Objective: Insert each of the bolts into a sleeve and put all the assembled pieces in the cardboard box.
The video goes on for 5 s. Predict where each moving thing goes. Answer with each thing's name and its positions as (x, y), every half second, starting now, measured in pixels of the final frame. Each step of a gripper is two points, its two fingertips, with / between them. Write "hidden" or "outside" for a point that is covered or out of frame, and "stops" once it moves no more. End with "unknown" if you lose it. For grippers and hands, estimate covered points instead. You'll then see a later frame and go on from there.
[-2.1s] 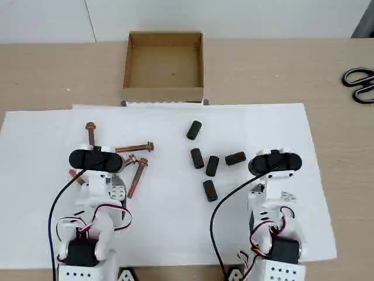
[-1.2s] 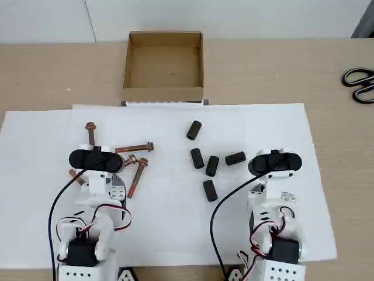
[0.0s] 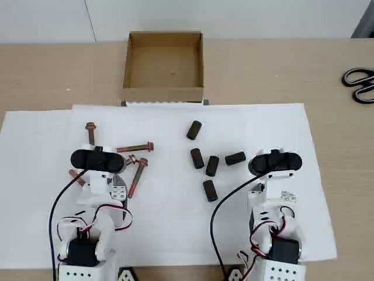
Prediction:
black cylindrical sleeve: (212, 166) (212, 166) (212, 166) (212, 166) (212, 166) (212, 166) (211, 166) (211, 166) (210, 163) (220, 158) (230, 157)
left gripper: (108, 162)/(113, 163) (95, 157)/(102, 157) (90, 161)/(99, 162) (102, 158)/(114, 161) (107, 156)/(121, 163) (109, 156)/(122, 164) (110, 155)/(122, 163) (111, 155)/(122, 163) (112, 153)/(125, 162) (111, 151)/(126, 159) (111, 151)/(129, 159)
right gripper: (257, 165)/(264, 164) (267, 169)/(275, 168) (274, 164)/(284, 164) (262, 152)/(276, 152) (230, 148)/(249, 146) (217, 153)/(236, 150) (209, 159)/(227, 157) (202, 166)/(218, 163) (203, 163)/(216, 160) (214, 158)/(227, 156) (223, 156)/(236, 155)

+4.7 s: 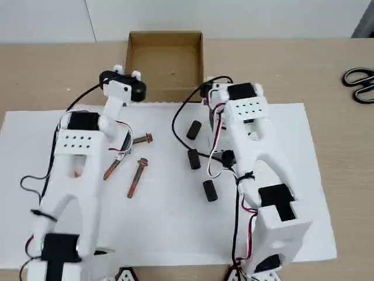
copper flange bolt: (116, 164) (116, 164) (115, 162) (118, 159) (118, 159) (117, 161) (120, 162) (126, 164) (131, 165) (143, 168) (159, 172)
black cylindrical sleeve: (228, 157) (231, 157) (233, 157) (233, 158) (237, 160) (244, 162) (236, 168) (219, 176) (201, 183) (189, 190) (180, 196)
left gripper: (109, 150)/(125, 158) (112, 152)/(131, 160) (113, 151)/(129, 159) (116, 150)/(127, 156) (117, 149)/(127, 154) (116, 149)/(125, 152) (116, 150)/(126, 151) (119, 152)/(128, 150) (121, 153)/(130, 150) (132, 156)/(142, 152) (149, 159)/(159, 156)
right gripper: (221, 156)/(234, 155) (225, 156)/(238, 155) (226, 156)/(239, 155) (226, 157)/(239, 156) (230, 160)/(244, 158) (237, 164)/(251, 161) (228, 170)/(243, 166) (211, 178)/(224, 172) (193, 186)/(206, 178) (182, 193)/(194, 184) (174, 199)/(187, 191)

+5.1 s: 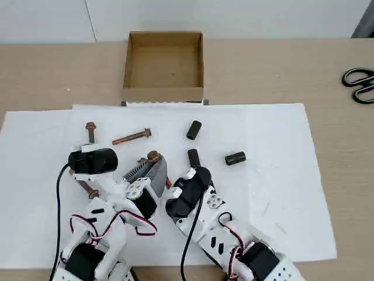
copper flange bolt: (162, 173) (169, 179) (179, 193) (181, 193) (184, 193) (186, 194) (199, 183) (215, 170) (228, 133) (211, 88) (191, 57)
black cylindrical sleeve: (179, 197) (179, 197) (183, 200) (186, 200) (188, 201) (191, 201) (204, 192) (220, 180) (231, 143) (215, 99) (196, 70)
left gripper: (153, 160)/(163, 157) (160, 168)/(169, 166) (170, 185)/(177, 185) (170, 185)/(179, 187) (167, 184)/(182, 196) (163, 184)/(184, 206) (147, 173)/(164, 189) (127, 161)/(137, 167) (115, 153)/(122, 153) (120, 162)/(126, 163) (123, 167)/(129, 169)
right gripper: (173, 200)/(185, 192) (173, 200)/(185, 192) (176, 203)/(189, 194) (179, 203)/(191, 194) (181, 203)/(193, 195) (183, 203)/(195, 195) (195, 192)/(208, 186) (209, 179)/(224, 174) (221, 142)/(237, 139) (206, 98)/(220, 94) (187, 70)/(200, 63)

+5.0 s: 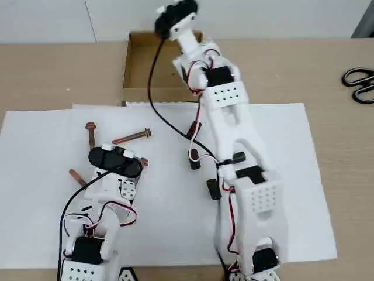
black cylindrical sleeve: (194, 159) (194, 159) (194, 159) (194, 159) (194, 159) (194, 159) (194, 159) (195, 157) (196, 154) (200, 153) (215, 161)
left gripper: (123, 167)/(129, 169) (123, 167)/(129, 169) (120, 166)/(126, 167) (109, 161)/(115, 162) (106, 159)/(112, 160) (106, 159)/(112, 160) (106, 159)/(112, 160) (106, 159)/(112, 160) (106, 159)/(112, 160) (105, 159)/(112, 160) (103, 157)/(110, 158)
right gripper: (187, 70)/(200, 63) (178, 69)/(196, 59) (182, 75)/(200, 69) (177, 93)/(197, 88) (182, 134)/(202, 129) (186, 155)/(203, 150) (185, 159)/(200, 155) (187, 158)/(201, 154) (189, 154)/(203, 151) (193, 153)/(207, 150) (208, 160)/(221, 157)

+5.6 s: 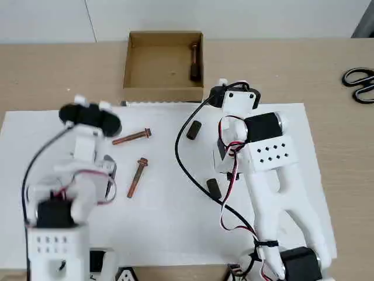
copper flange bolt: (137, 177) (137, 177) (137, 177) (137, 177) (137, 177) (137, 177) (137, 173) (133, 153) (125, 147) (130, 154) (142, 160)
black cylindrical sleeve: (232, 170) (242, 169) (252, 168) (259, 167) (259, 167) (259, 167) (259, 167) hidden (267, 176) (242, 182) (213, 185)
left gripper: (99, 156)/(108, 156) (111, 158)/(121, 160) (122, 160)/(134, 163) (131, 163)/(145, 167) (132, 165)/(146, 170) (134, 169)/(146, 174) (135, 165)/(144, 168) (131, 143)/(141, 146) (124, 132)/(135, 135) (126, 139)/(138, 139) (133, 147)/(145, 144)
right gripper: (225, 169)/(238, 166) (235, 167)/(248, 166) (245, 166)/(258, 166) (252, 164)/(266, 166) (252, 164)/(266, 166) (252, 164)/(266, 166) (254, 163)/(268, 165) (259, 160)/(274, 161) (259, 177)/(275, 177) (234, 184)/(250, 181) (205, 189)/(220, 183)

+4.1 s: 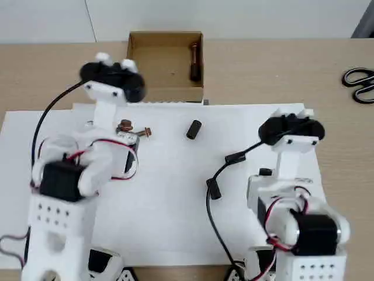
copper flange bolt: (121, 149) (133, 155) (144, 161) (156, 167) (159, 169) (169, 179) (175, 189) (177, 194) (190, 185) (193, 156) (185, 119)
black cylindrical sleeve: (266, 179) (236, 182) (207, 186) (178, 190) (175, 191) (176, 191) (179, 195) (181, 199) (195, 192) (199, 163) (193, 123)
left gripper: (120, 133)/(131, 135) (127, 141)/(139, 140) (135, 149)/(147, 146) (143, 156)/(154, 151) (146, 158)/(157, 152) (157, 168)/(168, 164) (163, 178)/(173, 177) (159, 176)/(171, 190) (148, 165)/(156, 175) (137, 159)/(143, 161) (129, 158)/(135, 159)
right gripper: (257, 180)/(273, 179) (228, 185)/(244, 181) (199, 189)/(214, 183) (170, 194)/(184, 185) (167, 196)/(181, 186) (169, 195)/(182, 186) (171, 199)/(185, 189) (173, 201)/(186, 192) (187, 195)/(200, 186) (192, 166)/(205, 157) (186, 127)/(199, 117)

